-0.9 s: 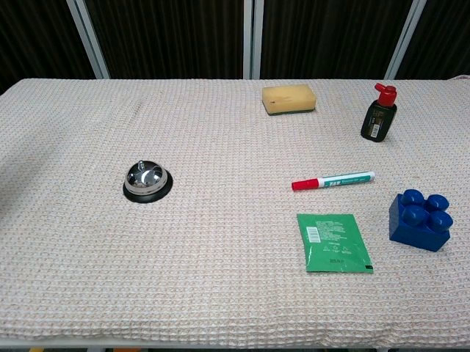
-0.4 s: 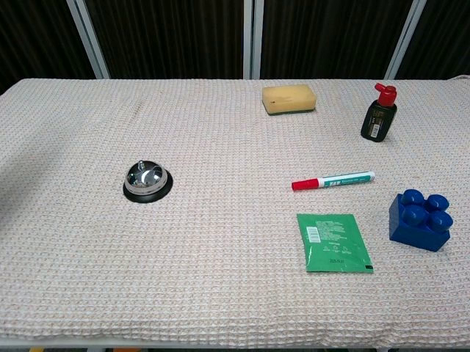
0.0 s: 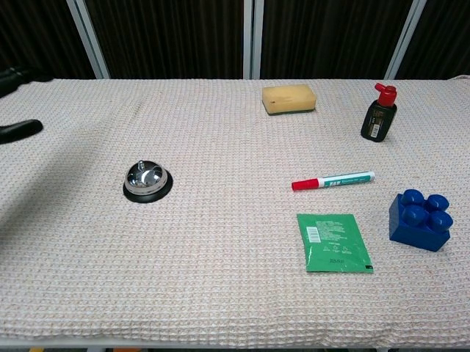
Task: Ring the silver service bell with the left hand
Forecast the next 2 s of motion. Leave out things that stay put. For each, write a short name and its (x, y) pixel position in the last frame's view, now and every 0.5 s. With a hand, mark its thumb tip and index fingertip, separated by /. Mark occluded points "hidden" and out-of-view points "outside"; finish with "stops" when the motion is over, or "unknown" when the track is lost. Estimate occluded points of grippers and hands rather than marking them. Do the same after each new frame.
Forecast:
left robot hand: (41, 125)/(51, 77) (140, 177)/(148, 131) (155, 204)/(142, 173) (159, 206)/(139, 178) (160, 207)/(138, 180)

